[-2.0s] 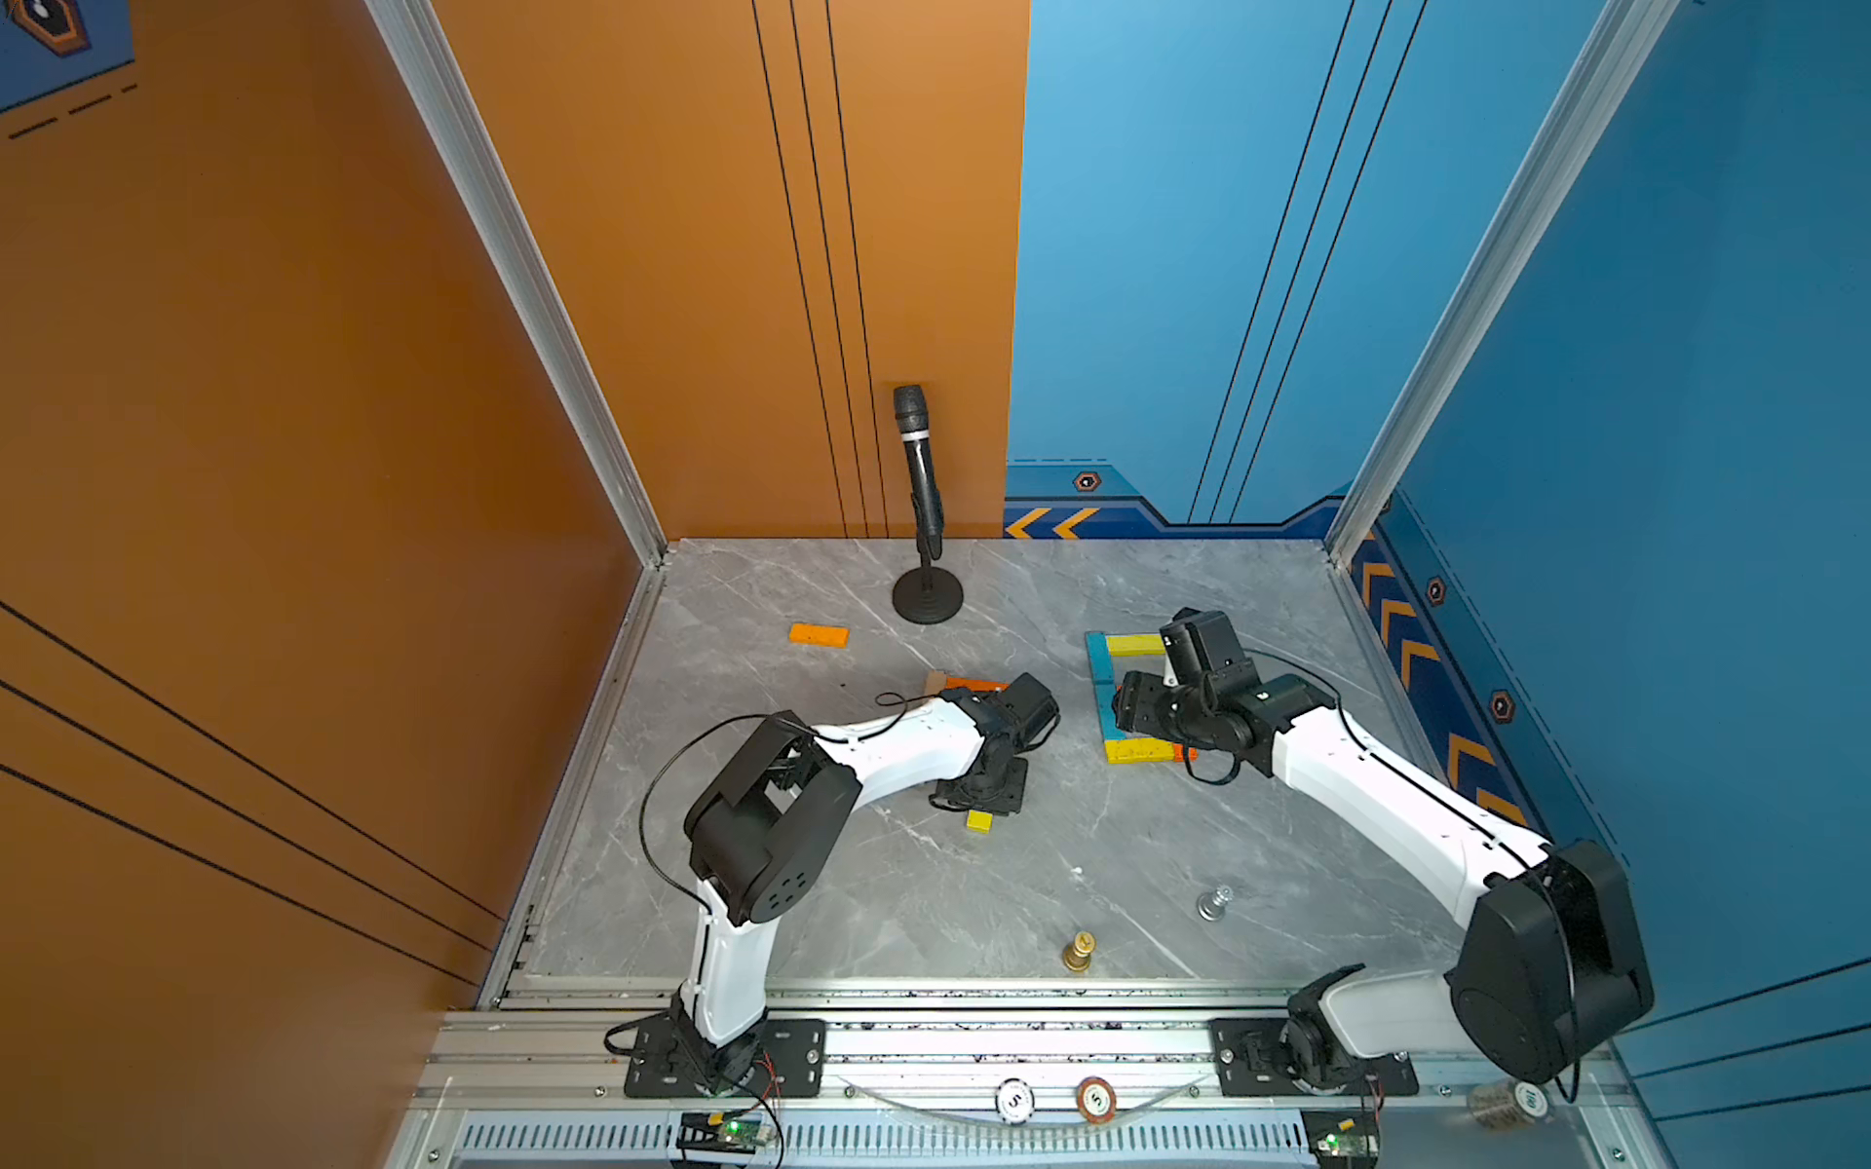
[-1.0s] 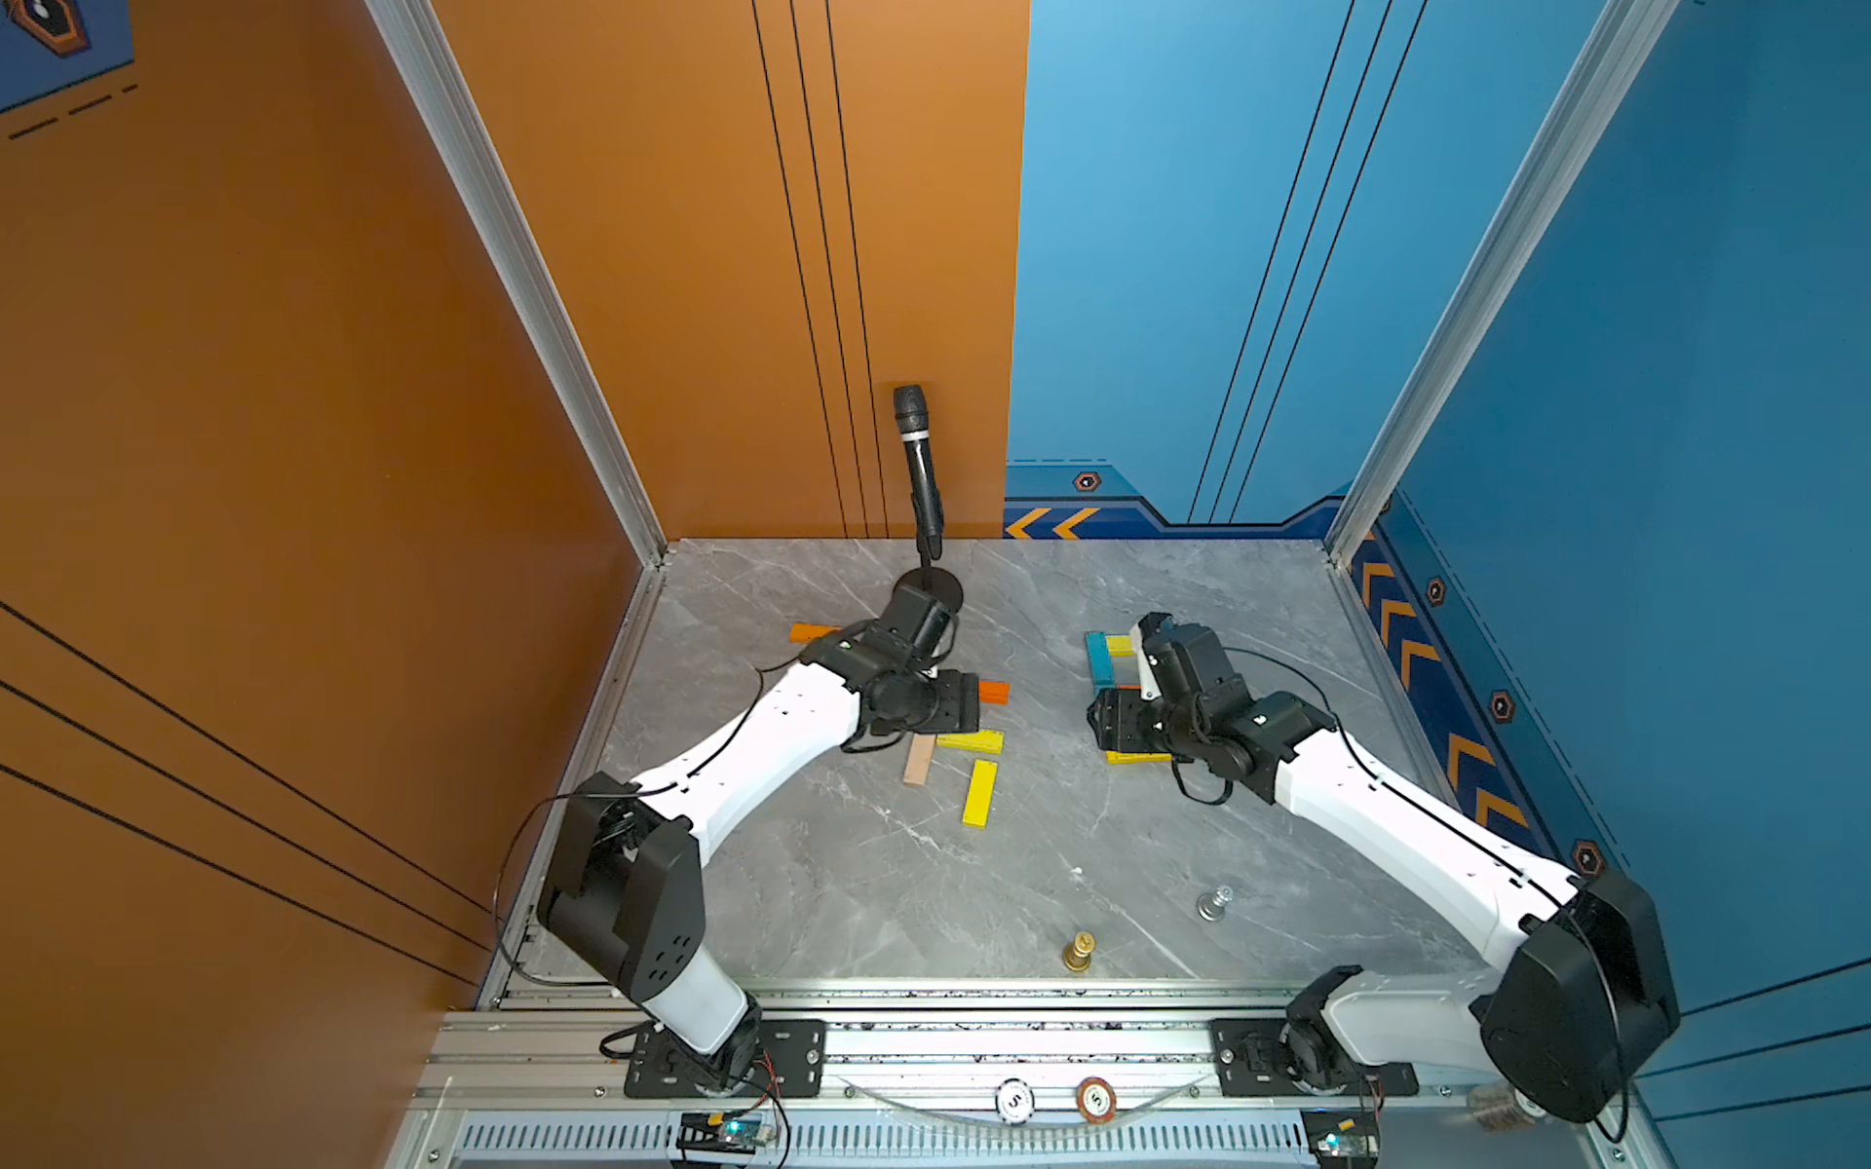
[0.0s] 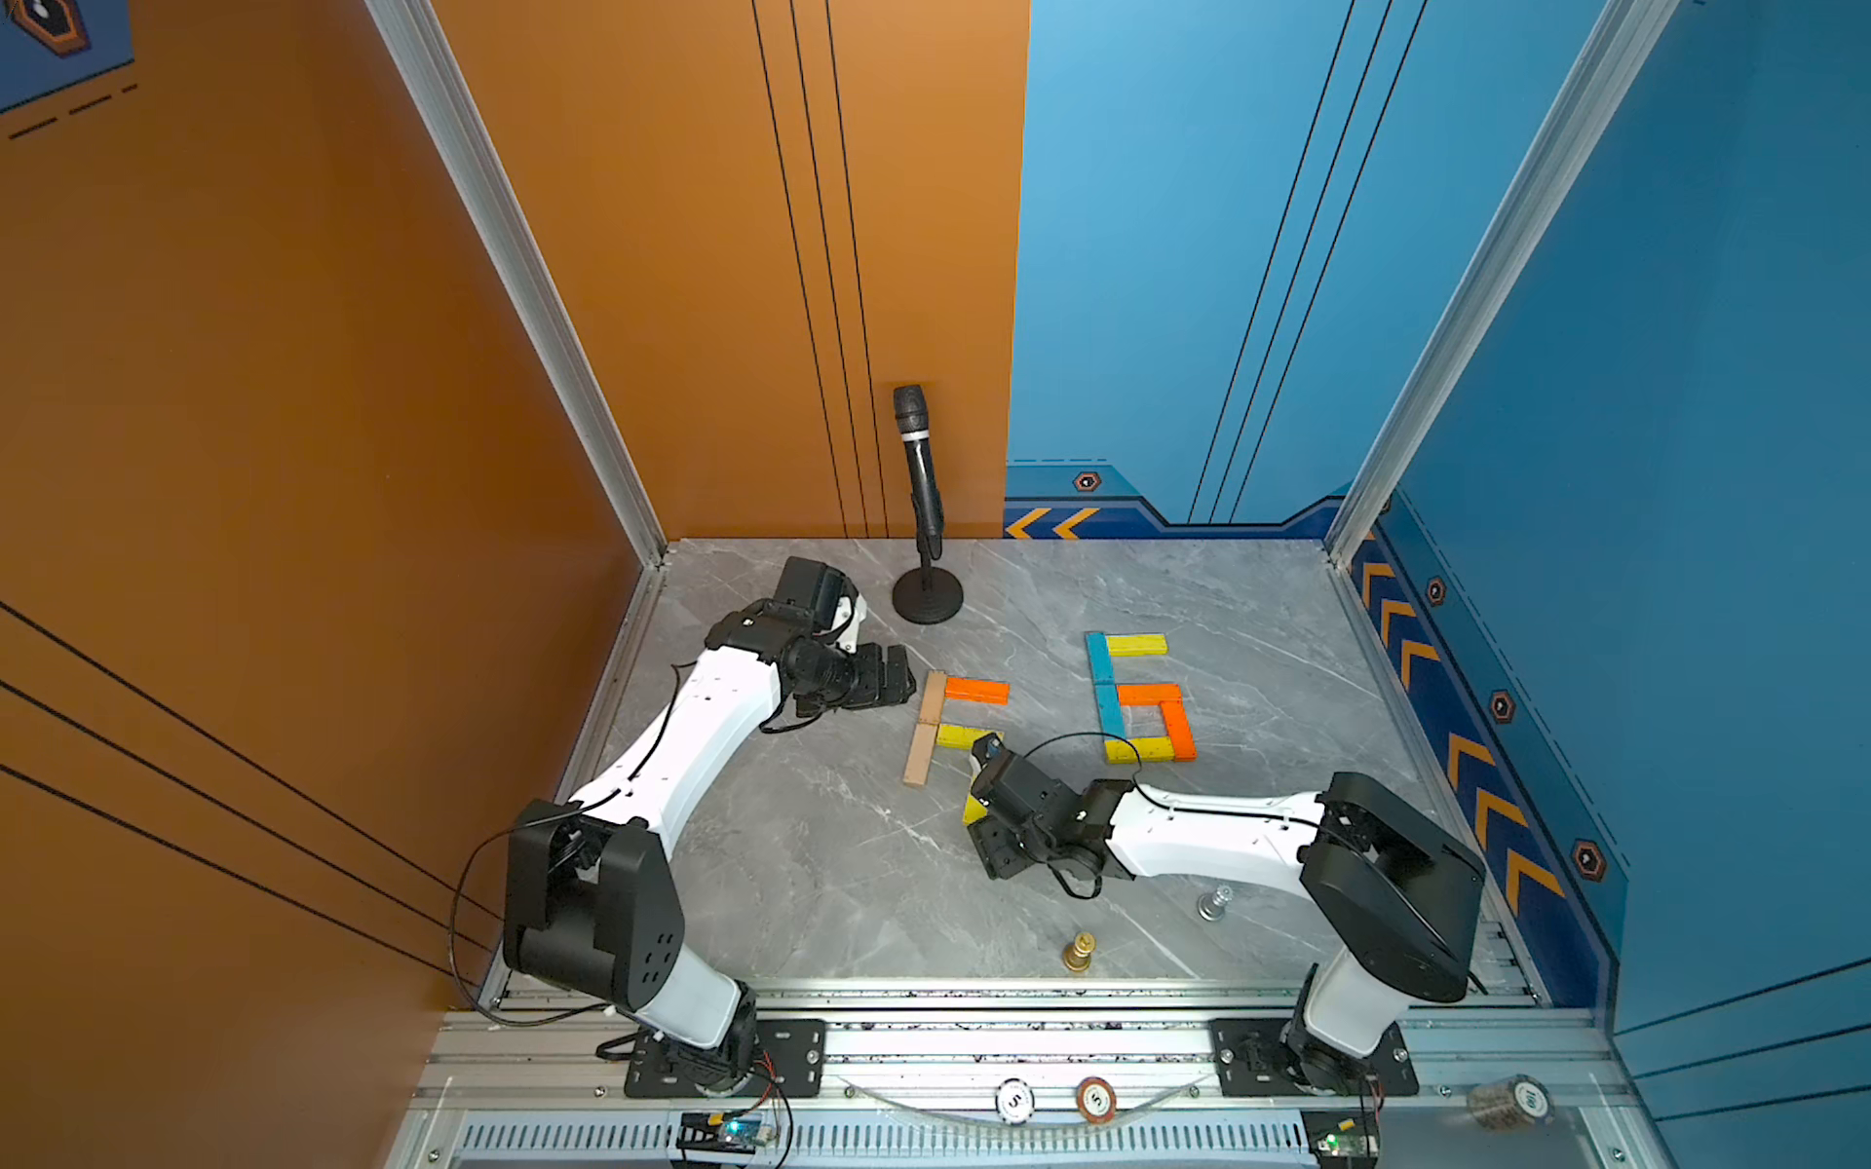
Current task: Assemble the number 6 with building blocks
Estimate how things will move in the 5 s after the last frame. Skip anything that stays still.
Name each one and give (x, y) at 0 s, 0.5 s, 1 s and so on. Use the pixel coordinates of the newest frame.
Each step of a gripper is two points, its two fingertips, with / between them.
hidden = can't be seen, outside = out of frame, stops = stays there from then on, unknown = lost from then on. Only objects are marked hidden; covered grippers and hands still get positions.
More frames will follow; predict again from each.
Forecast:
robot's left gripper: (847, 698)/(912, 687) (839, 694)/(902, 680) (838, 691)/(901, 677) (839, 694)/(901, 679) (840, 695)/(902, 679) (842, 693)/(905, 677) (842, 694)/(905, 677) (836, 693)/(898, 676) (813, 716)/(875, 688) (804, 687)/(846, 644) (806, 640)/(835, 602)
robot's right gripper: (977, 841)/(1020, 818) (978, 846)/(1019, 823) (977, 836)/(1007, 820) (981, 829)/(1004, 817) (980, 824)/(1002, 814) (982, 822)/(1002, 813) (981, 822)/(1003, 812) (985, 758)/(1027, 744) (1022, 745)/(1068, 735) (1039, 761)/(1084, 752) (1037, 760)/(1081, 751)

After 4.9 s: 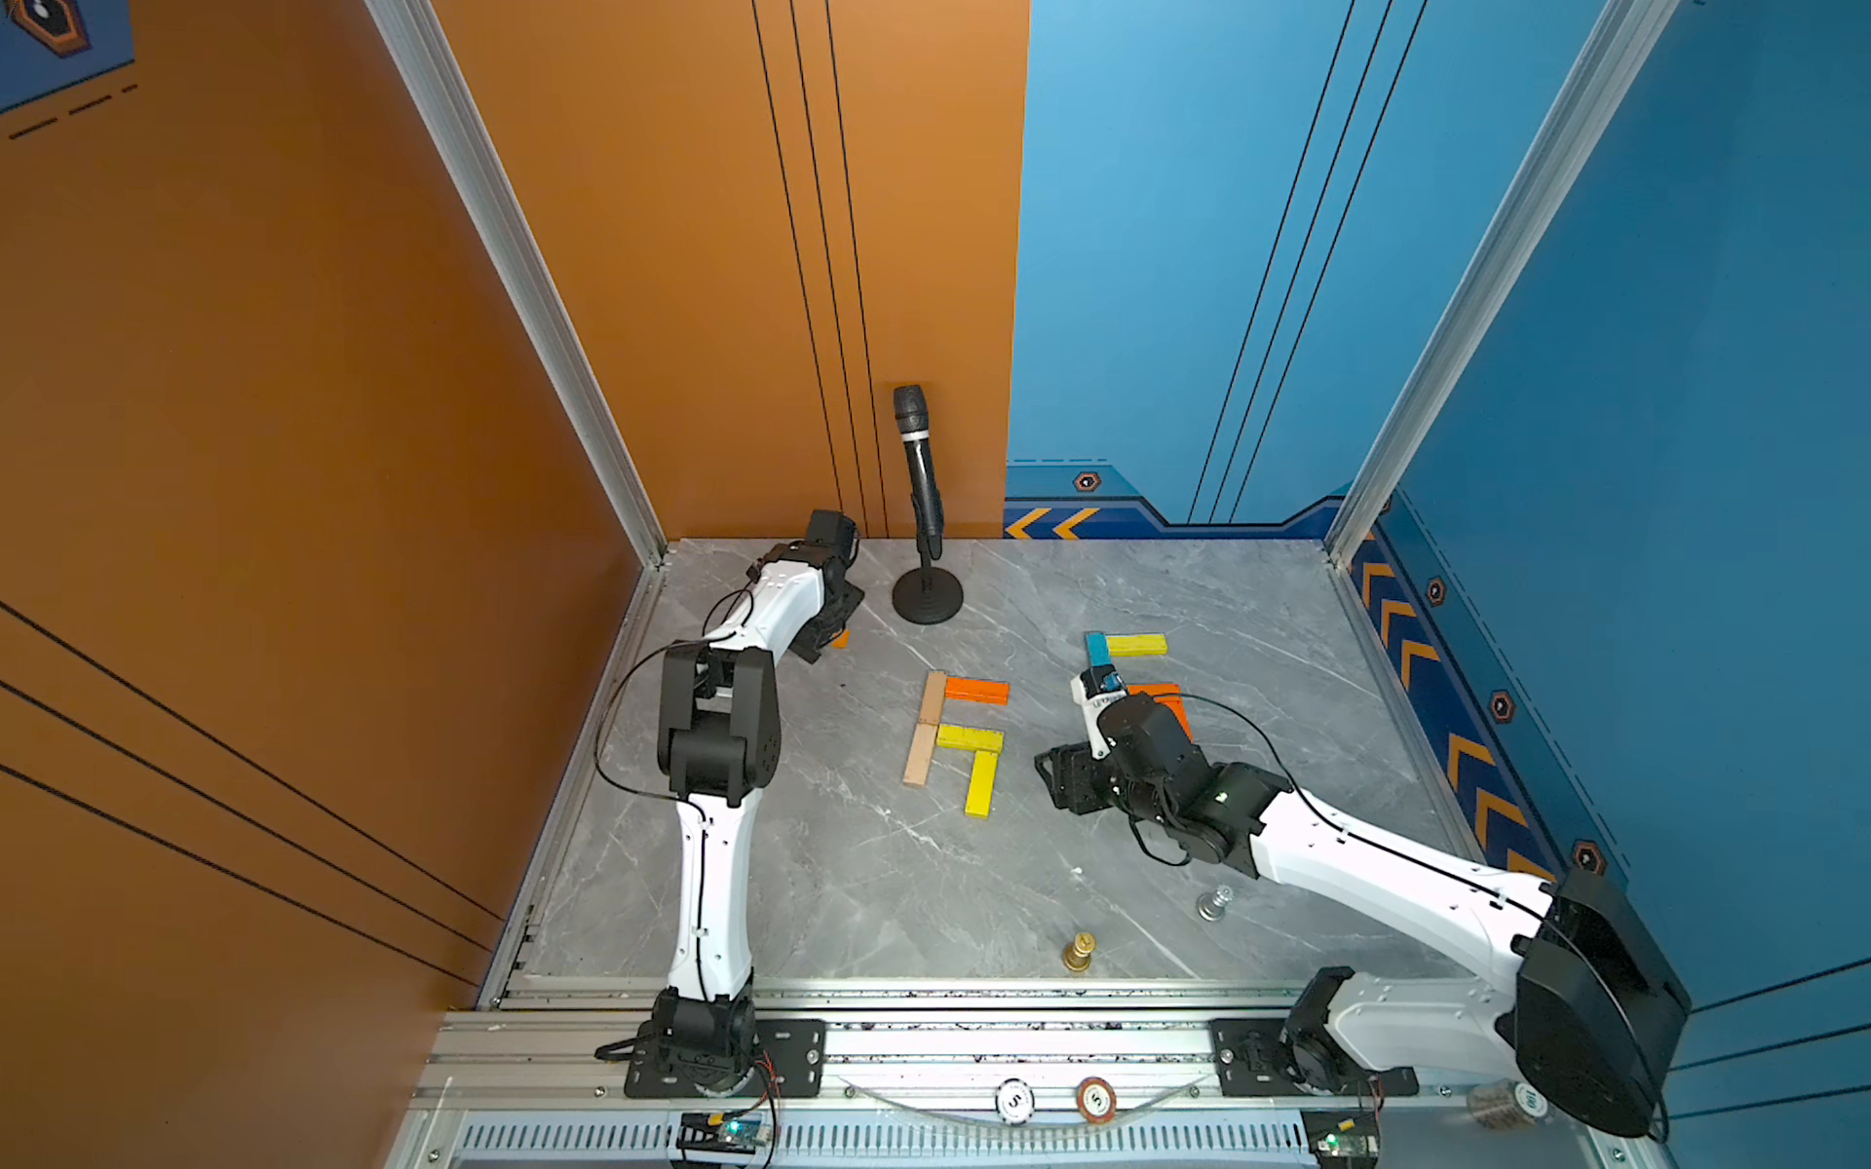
light orange block: (819, 634) (822, 637) (816, 643) (796, 681) (818, 765) (868, 851) (879, 856) (882, 856) hidden hidden (903, 836)
robot's left gripper: (806, 649)/(837, 608) (801, 643)/(827, 609) (798, 649)/(813, 631) (787, 682)/(802, 672) (813, 766)/(832, 757) (856, 846)/(877, 837) (865, 848)/(905, 833) (863, 858)/(904, 842) (898, 880)/(935, 867) (942, 859)/(976, 845) (908, 822)/(936, 801)
robot's right gripper: (1037, 762)/(1082, 753) (1050, 764)/(1093, 757) (1064, 759)/(1107, 755) (1068, 753)/(1110, 748) (1065, 755)/(1107, 751) (1066, 759)/(1108, 755) (1071, 761)/(1114, 754) (1088, 770)/(1131, 764) (1085, 775)/(1127, 769) (1086, 776)/(1128, 769) (1057, 803)/(1096, 789)

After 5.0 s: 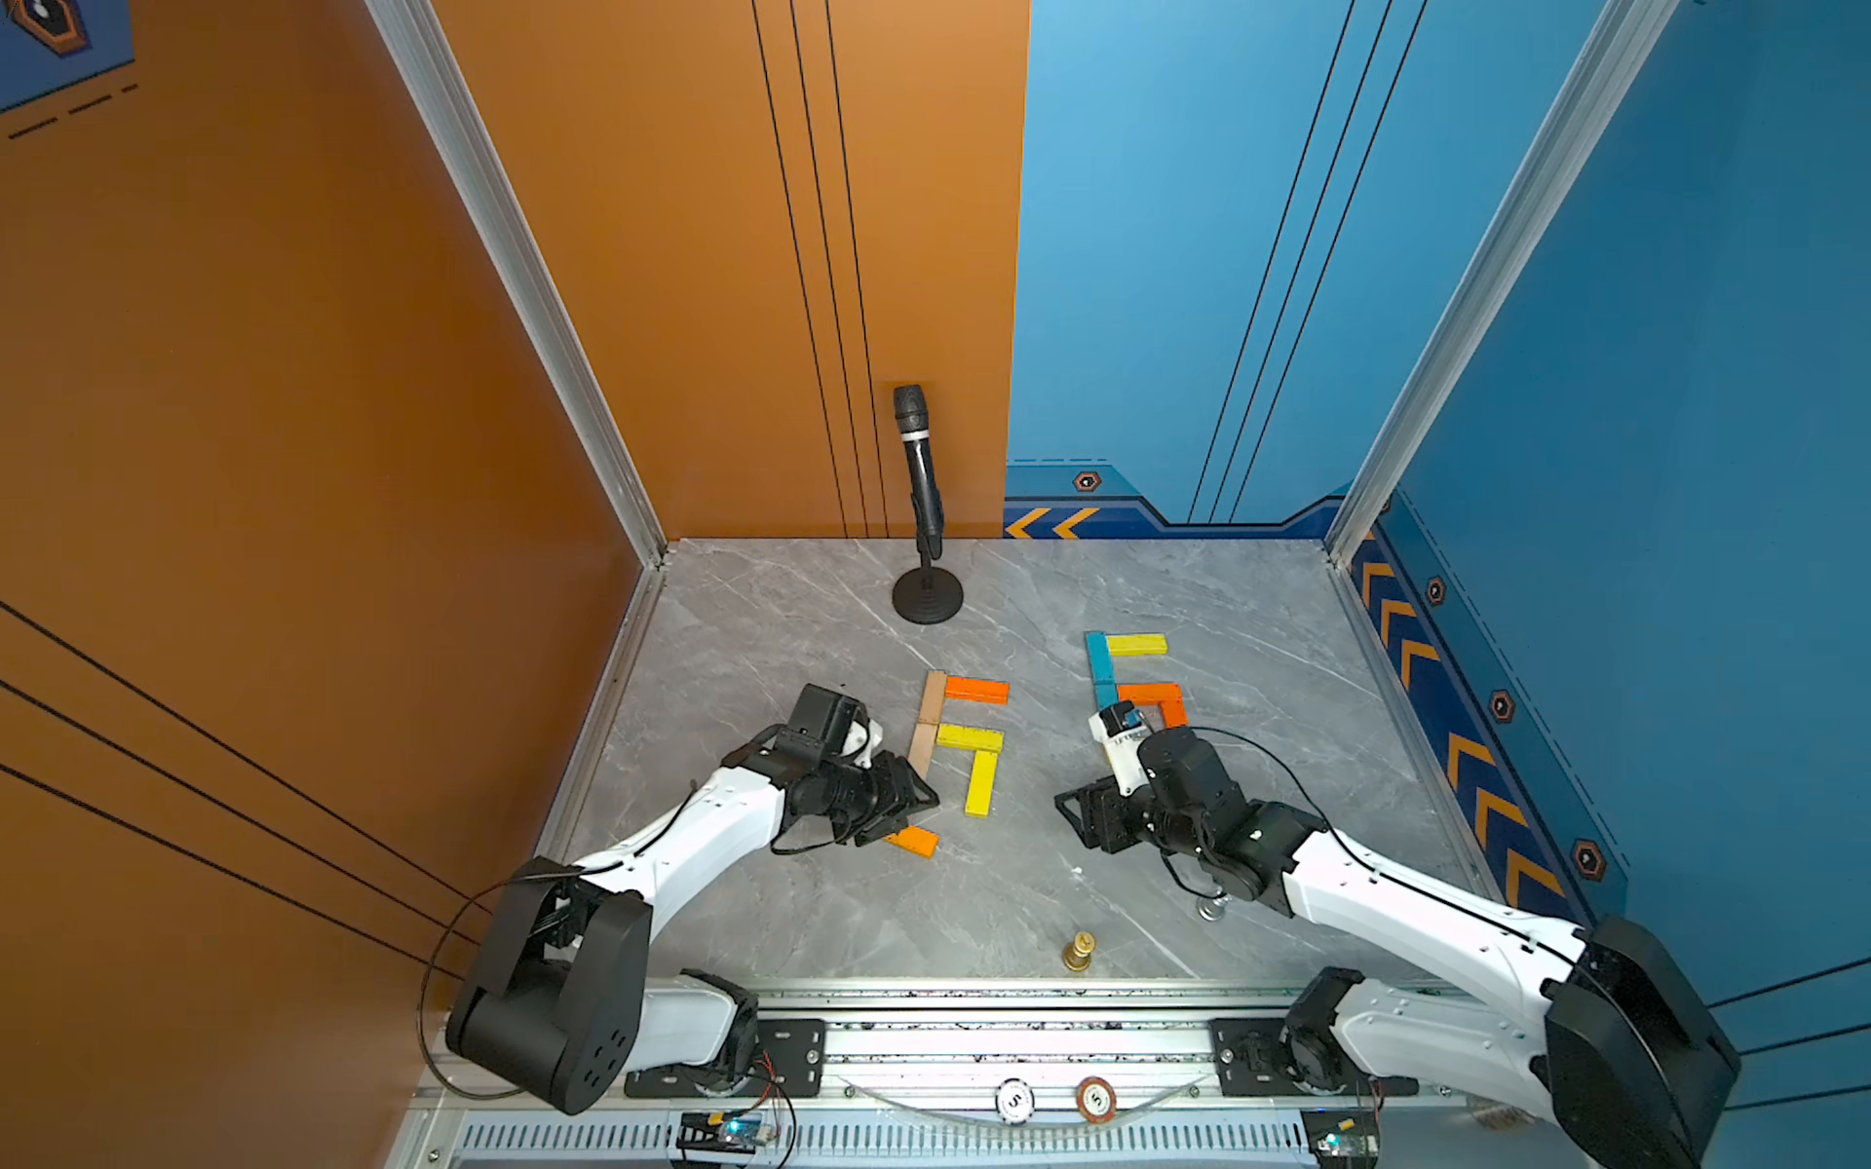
robot's left gripper: (908, 822)/(936, 801) (848, 810)/(870, 784) (817, 811)/(835, 780) (800, 826)/(819, 789) (796, 832)/(819, 794) (792, 829)/(818, 793) (795, 833)/(821, 796) (797, 833)/(825, 796) (798, 833)/(826, 796) (800, 833)/(828, 796) (800, 820)/(840, 789)
robot's right gripper: (1057, 803)/(1096, 789) (979, 828)/(1013, 801) (903, 850)/(927, 816) (893, 853)/(911, 820) (904, 847)/(913, 826) (907, 845)/(914, 825) (916, 832)/(922, 812) (922, 823)/(928, 804) (924, 819)/(930, 801) (926, 824)/(934, 798) (923, 795)/(935, 763)

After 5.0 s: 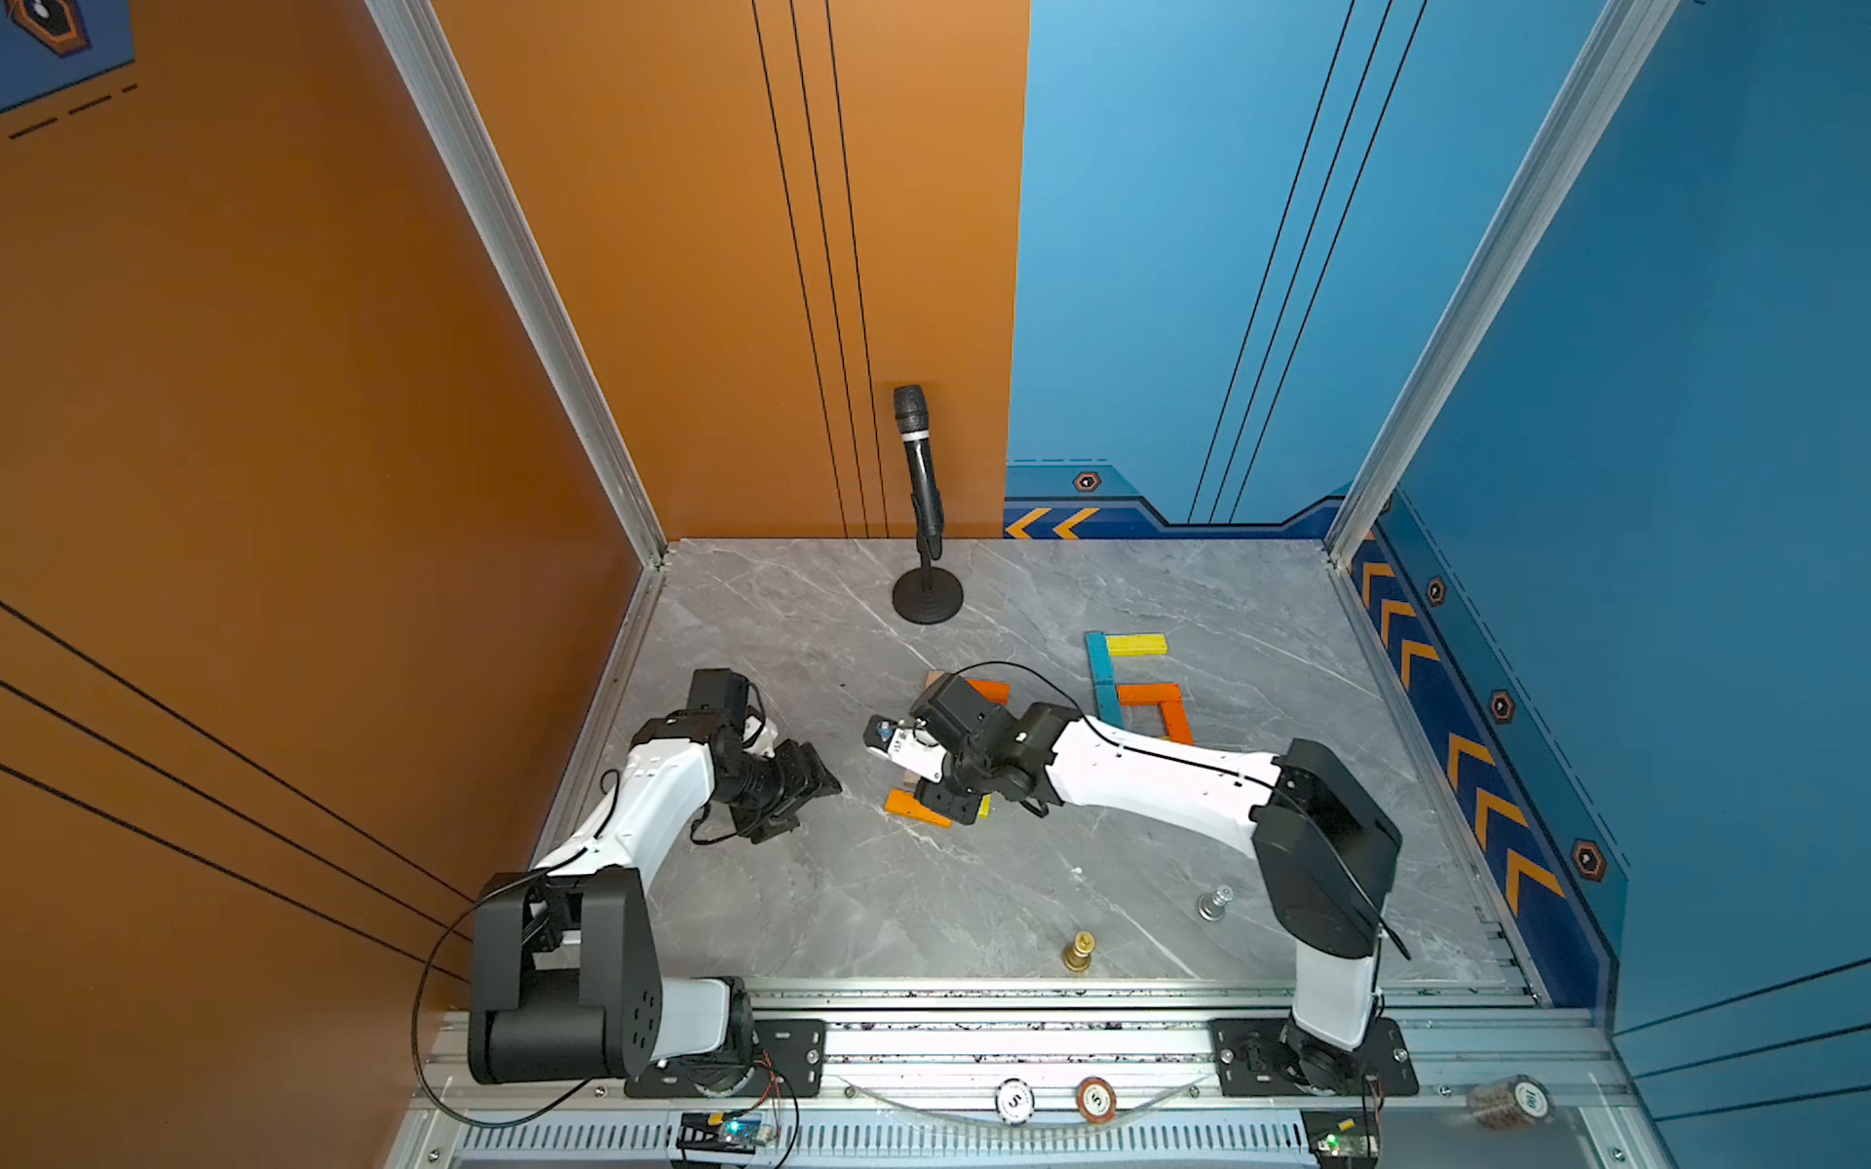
robot's left gripper: (800, 821)/(840, 789) (846, 798)/(899, 811) (863, 813)/(905, 841) (881, 797)/(919, 821) (884, 801)/(920, 825) stops
robot's right gripper: (923, 795)/(935, 763) (1007, 713)/(1033, 693) (1034, 706)/(1064, 690) (1038, 709)/(1068, 693) stops

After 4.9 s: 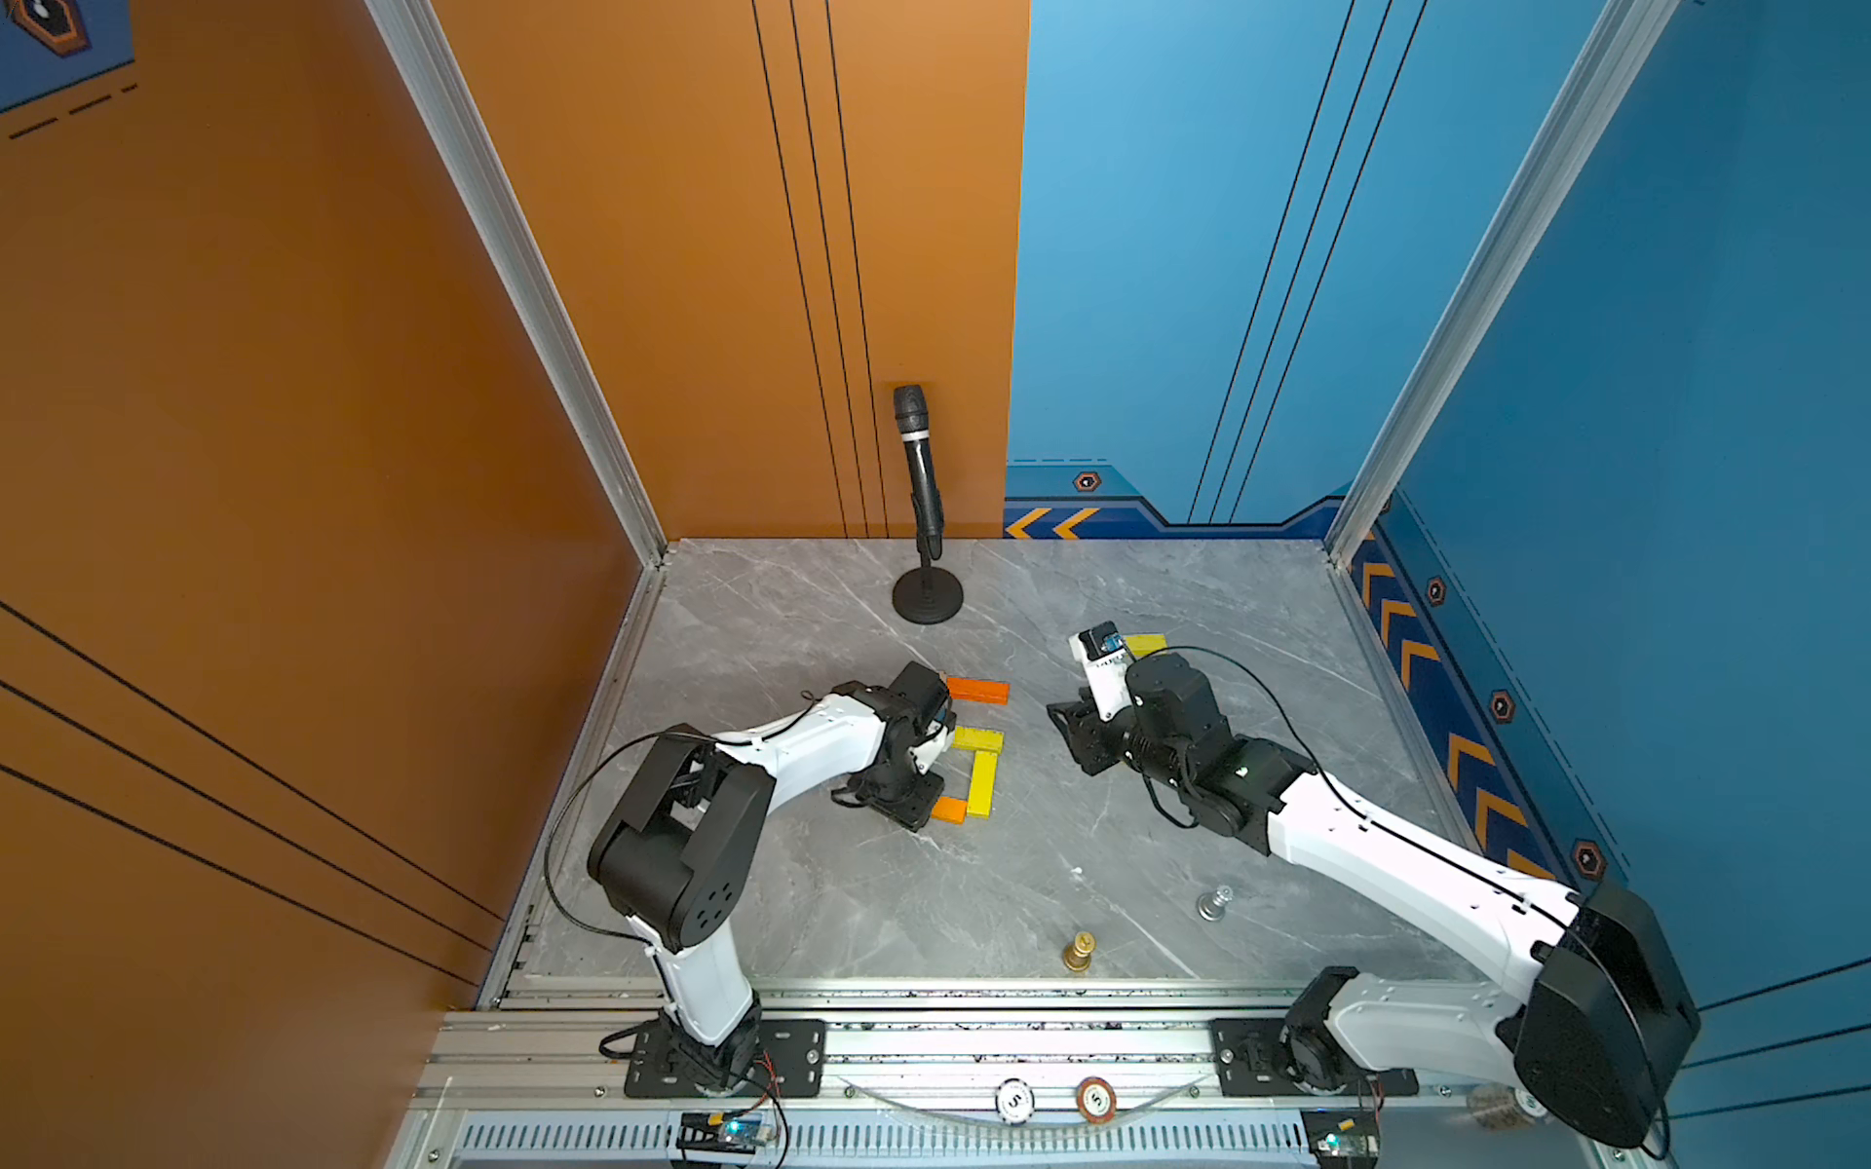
robot's left gripper: (897, 808)/(925, 824) (893, 805)/(925, 821) (896, 792)/(929, 802) (902, 852)/(940, 858) (909, 845)/(947, 850) (919, 832)/(956, 836) (926, 825)/(958, 829) (924, 823)/(955, 829) (903, 826)/(934, 830) stops

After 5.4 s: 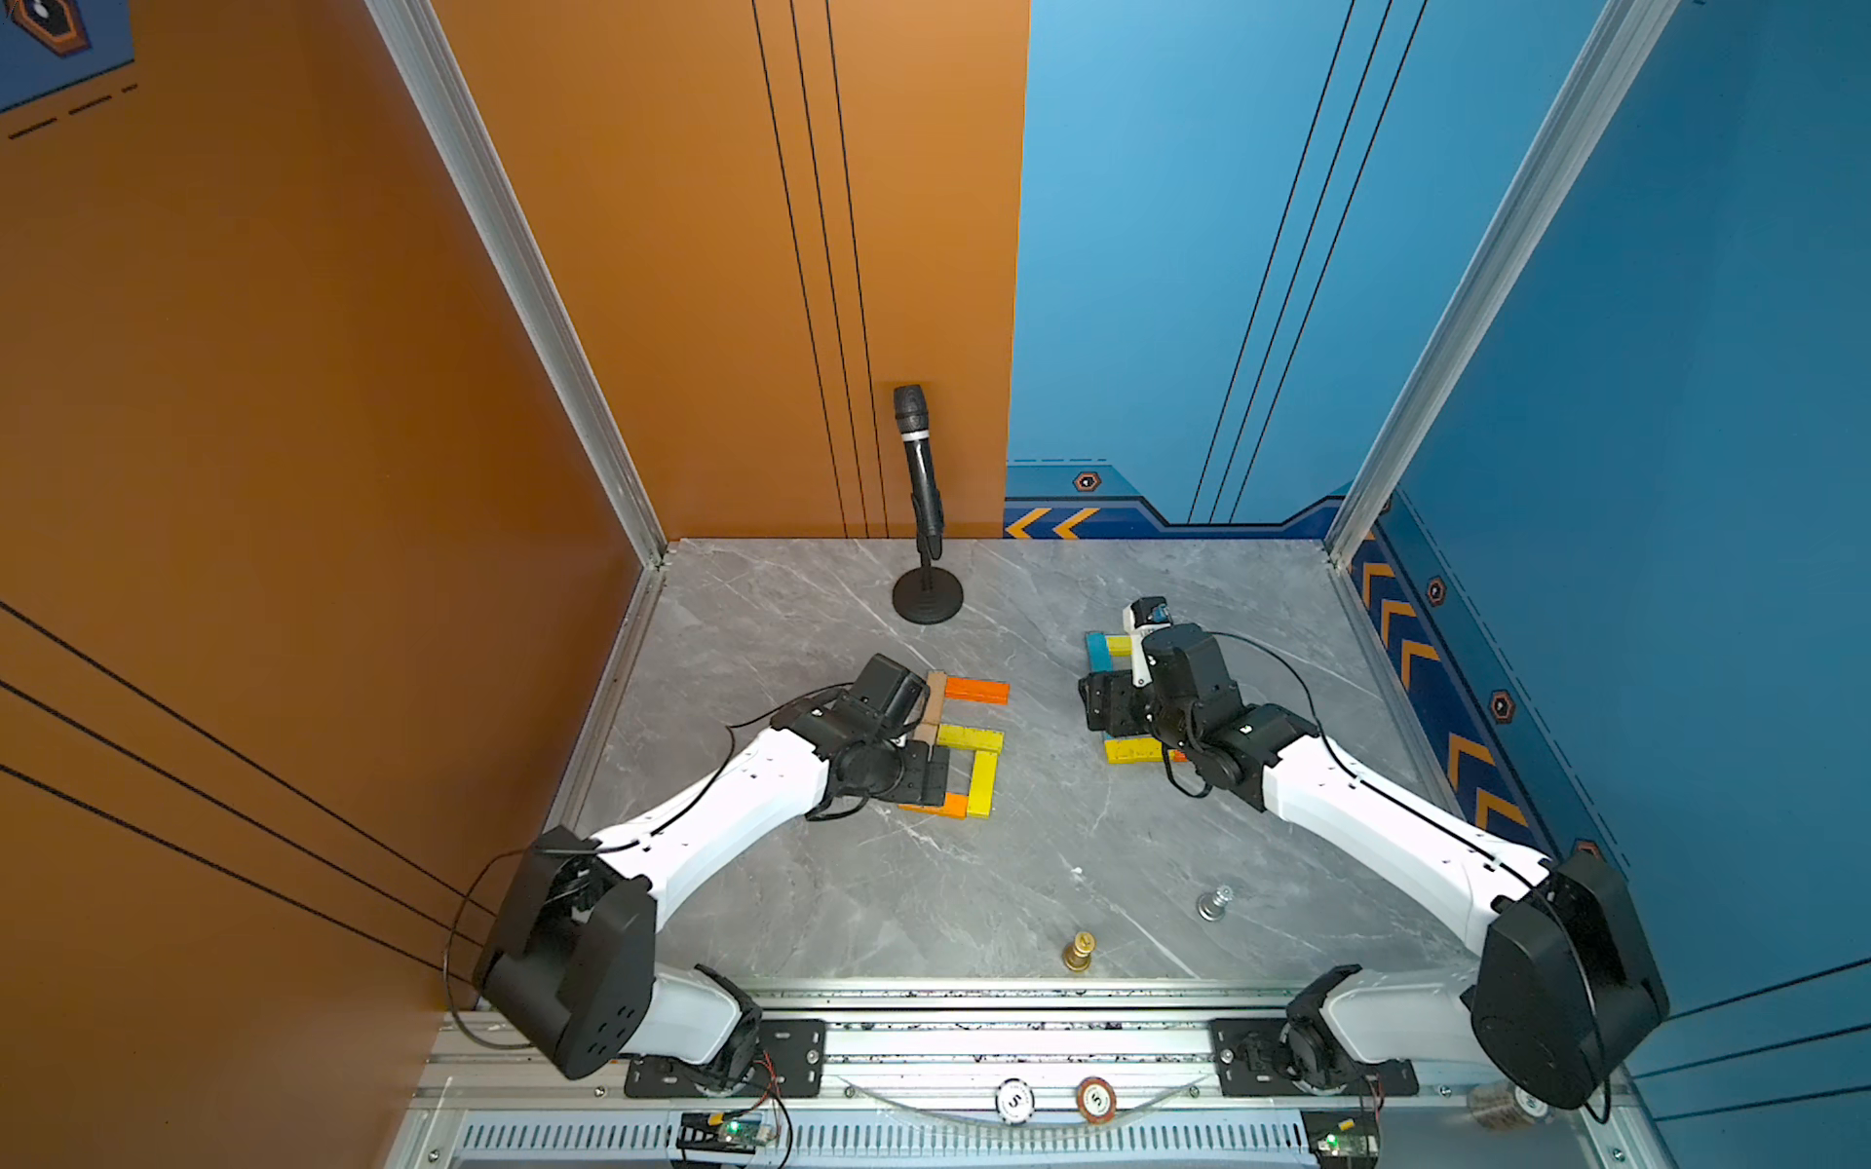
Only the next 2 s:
robot's left gripper: (869, 776)/(940, 781) (726, 700)/(799, 684) (695, 737)/(762, 717) (734, 715)/(802, 710) (732, 703)/(801, 698)
robot's right gripper: (1082, 685)/(1141, 680) (1191, 652)/(1271, 659) (1242, 712)/(1318, 730) (1219, 701)/(1292, 712) (1219, 696)/(1292, 707)

